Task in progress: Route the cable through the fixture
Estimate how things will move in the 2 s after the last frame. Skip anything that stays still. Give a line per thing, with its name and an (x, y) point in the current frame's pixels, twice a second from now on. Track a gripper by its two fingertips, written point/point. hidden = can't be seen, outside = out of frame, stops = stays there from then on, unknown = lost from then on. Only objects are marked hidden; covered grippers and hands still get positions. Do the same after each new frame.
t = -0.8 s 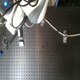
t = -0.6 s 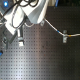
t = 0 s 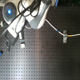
robot's right gripper: (24, 25)/(25, 24) (24, 24)/(24, 24) (19, 21)/(20, 20) (20, 21)/(20, 20) (20, 19)/(20, 18)

